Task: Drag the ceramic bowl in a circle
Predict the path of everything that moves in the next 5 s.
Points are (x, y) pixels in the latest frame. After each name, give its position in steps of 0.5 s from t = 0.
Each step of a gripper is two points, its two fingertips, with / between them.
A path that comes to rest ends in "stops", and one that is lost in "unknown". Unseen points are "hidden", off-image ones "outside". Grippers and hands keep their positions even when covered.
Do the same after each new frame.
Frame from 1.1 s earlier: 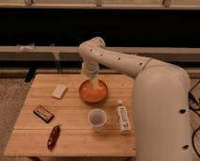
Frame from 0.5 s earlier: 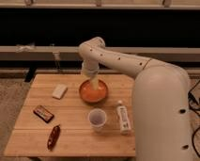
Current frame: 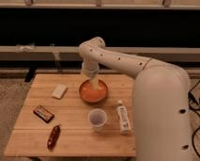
orange ceramic bowl: (94, 91) (94, 91) (94, 91) (94, 91) (94, 91) (94, 91) (93, 90) (92, 88) (89, 88) (80, 93) (79, 98)
robot's right gripper: (94, 90)/(81, 77) (94, 90)/(81, 77) (94, 90)/(81, 77) (93, 96)/(81, 82) (94, 105)/(82, 91) (99, 107)/(88, 92) (100, 105)/(92, 93) (97, 100)/(95, 98) (96, 96)/(95, 95) (87, 99)/(86, 98) (87, 105)/(86, 105)

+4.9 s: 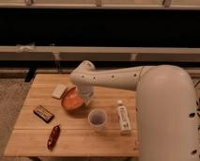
orange ceramic bowl: (75, 98) (91, 98) (103, 91) (92, 86) (82, 88) (83, 92) (92, 94) (98, 92) (94, 88) (84, 91) (80, 95)
robot's right gripper: (85, 104)/(84, 104) (101, 106)/(100, 105) (110, 98)/(110, 98) (102, 92)/(101, 91) (89, 92)/(89, 91) (89, 100)/(88, 100) (102, 105)/(101, 104) (109, 98)/(109, 97) (104, 93)/(101, 90) (98, 99)/(86, 91) (101, 107)/(85, 97)

